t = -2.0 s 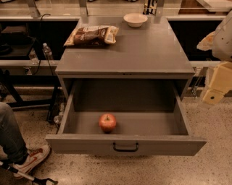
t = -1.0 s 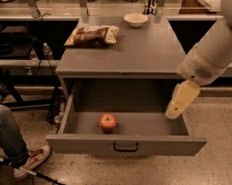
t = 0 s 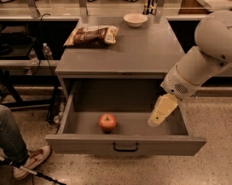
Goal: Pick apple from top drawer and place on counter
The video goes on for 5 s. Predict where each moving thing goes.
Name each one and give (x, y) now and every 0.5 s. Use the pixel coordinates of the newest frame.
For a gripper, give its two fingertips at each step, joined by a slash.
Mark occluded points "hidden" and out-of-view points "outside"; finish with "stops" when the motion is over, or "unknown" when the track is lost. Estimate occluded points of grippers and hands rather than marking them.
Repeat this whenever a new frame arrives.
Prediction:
robot gripper: (152, 124)/(161, 85) (137, 119)/(149, 89) (129, 117)/(142, 90) (124, 117)/(137, 90) (120, 120)/(130, 92) (117, 124)/(127, 94) (114, 127)/(124, 96) (110, 129)/(121, 98) (107, 130)/(118, 100) (104, 132)/(115, 102) (102, 132)/(112, 104)

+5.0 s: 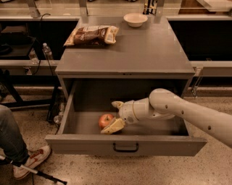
red apple: (108, 122) (107, 123) (107, 123) (109, 121) (112, 119) (120, 111) (125, 107) (140, 100) (161, 89) (163, 86) (170, 76)
robot gripper: (102, 132)/(112, 104) (101, 133)/(109, 107) (99, 129)/(104, 113) (101, 127)/(106, 111) (104, 124)/(108, 109) (113, 116)/(116, 101) (117, 112)/(121, 97) (132, 104)/(138, 89) (151, 92)/(159, 78) (153, 89)/(161, 74) (159, 78)/(169, 64)

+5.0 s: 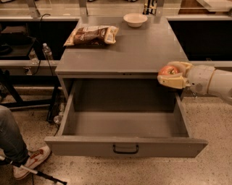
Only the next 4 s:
red apple: (170, 76) (170, 63) (166, 55) (161, 52) (157, 51) stops
robot gripper: (159, 78)/(169, 64) (159, 66)/(169, 52) (156, 56)/(166, 44) (151, 53)/(161, 43) (148, 51)/(158, 42) (148, 52)/(157, 43) (148, 53)/(159, 43) (149, 58)/(170, 43) (154, 59)/(177, 43)

